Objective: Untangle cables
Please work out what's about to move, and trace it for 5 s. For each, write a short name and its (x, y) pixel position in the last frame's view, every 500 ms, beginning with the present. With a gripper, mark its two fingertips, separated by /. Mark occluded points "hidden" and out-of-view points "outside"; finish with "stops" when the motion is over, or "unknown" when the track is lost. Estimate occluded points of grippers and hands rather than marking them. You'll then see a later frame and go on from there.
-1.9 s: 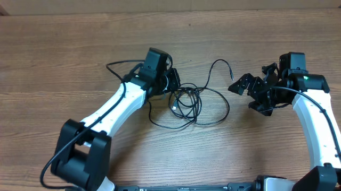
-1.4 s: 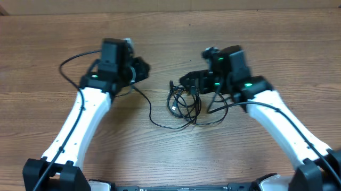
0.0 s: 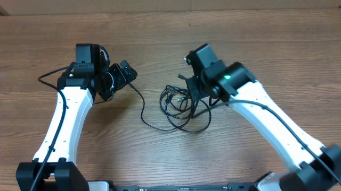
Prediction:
black cable with silver plugs: (173, 105) (178, 104) (180, 104) (180, 105) (181, 91) (182, 69) (183, 63) (178, 56) (159, 66) (131, 58) (104, 54)
black cable with large USB plug: (180, 105) (181, 104) (181, 104) (181, 104) (181, 93) (185, 76) (195, 78) (207, 77) (216, 86) (209, 86) (208, 87)
short black USB cable: (191, 107) (193, 108) (194, 108) (194, 108) (194, 103) (196, 93) (203, 90) (209, 88) (217, 90) stops
robot's left gripper: (118, 88)/(136, 74) (130, 90)/(149, 79) (162, 87)/(173, 84) (167, 96)/(173, 93) (173, 75)/(173, 75) (188, 65)/(188, 65) (183, 46)/(183, 46) (134, 28)/(134, 28) (109, 25)/(109, 25) outside outside
robot's right gripper: (200, 87)/(200, 87) (234, 80)/(262, 88) (243, 80)/(269, 93) (242, 80)/(268, 93) (217, 75)/(242, 84) (190, 74)/(207, 81) (197, 80)/(218, 92) (241, 84)/(261, 100) (265, 89)/(284, 108) (267, 91)/(284, 111) (267, 91)/(284, 111)

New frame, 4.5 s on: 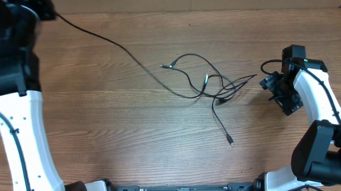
black cable with silver plugs: (131, 58) (104, 54) (76, 49) (51, 44) (29, 40) (38, 46) stops
robot's left gripper: outside outside outside outside outside (42, 28)/(66, 22) (11, 2)/outside (23, 4)/outside (72, 20)/(101, 11) (110, 43)/(136, 36) (122, 72)/(146, 65)

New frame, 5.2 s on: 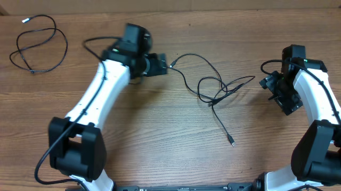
black cable with large USB plug: (205, 87) (205, 87) (205, 87) (205, 87) (205, 87) (205, 87) (205, 87) (205, 87) (207, 88) (207, 87) (190, 77)
robot's left gripper: (141, 71)/(164, 67) (190, 96)/(210, 82) (204, 114)/(214, 101) (203, 102)/(203, 102) (184, 84)/(184, 84) (147, 66)/(147, 66) (142, 80)/(142, 80) (133, 67)/(144, 62) (198, 105)/(217, 89) (212, 102)/(212, 102) (180, 74)/(180, 74)

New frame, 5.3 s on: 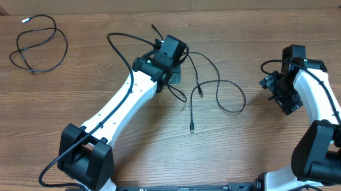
black cable with large USB plug: (177, 70) (168, 67) (148, 66) (139, 67) (140, 70) (132, 71) (121, 68) (96, 58) (61, 47) hidden (8, 108)
robot's left gripper: (165, 73)/(166, 73) (150, 72)/(150, 72) (133, 73)/(134, 73) (136, 72)/(136, 72) (136, 77)/(136, 77) (128, 77)/(128, 77) (112, 65)/(112, 65) (87, 52)/(87, 51) outside outside outside
robot's right gripper: (267, 90)/(284, 110) (267, 90)/(284, 110) (267, 90)/(284, 110) (267, 90)/(284, 110) (244, 70)/(256, 92) (216, 71)/(231, 90) (212, 73)/(227, 92) (215, 78)/(231, 96) stops

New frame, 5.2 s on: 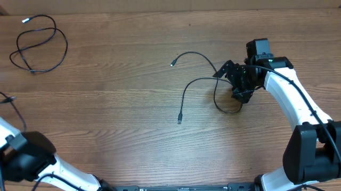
black cable with large USB plug: (8, 108) (9, 104) (10, 101) (12, 99) (19, 103) (27, 106) (30, 107) (29, 105) stops
short black USB cable: (209, 84) (209, 84) (209, 84) (209, 84) (209, 84) (209, 84) (209, 84) (209, 84) (209, 84) (207, 83) (191, 75)
robot's left gripper: outside outside (3, 83)/(3, 83) outside (2, 100)/(2, 100) (18, 127)/(32, 105) (46, 51)/(68, 33) (163, 49)/(186, 52) (214, 102)/(239, 100) (220, 120)/(234, 104) (185, 82)/(185, 82)
robot's right gripper: (216, 77)/(232, 95) (216, 72)/(233, 90) (216, 62)/(231, 79) (218, 62)/(233, 79) (218, 64)/(234, 81) (218, 61)/(234, 78) (218, 61)/(234, 78) (259, 76)/(271, 98) (278, 80)/(286, 105) (276, 83)/(287, 106) (275, 85)/(286, 109)

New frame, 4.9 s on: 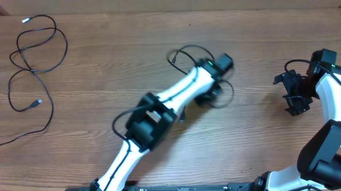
short black USB cable: (203, 80) (145, 56) (88, 32) (102, 34) (108, 55) (107, 65) (106, 68) stops
robot's left gripper: (207, 102)/(207, 102) (109, 19)/(109, 19) outside (101, 12)/(102, 12) (93, 57)/(93, 57) (93, 78)/(115, 67) (67, 47)/(94, 31) (76, 74)/(104, 60) (73, 122)/(102, 110) (76, 136)/(105, 124) (77, 128)/(108, 125)

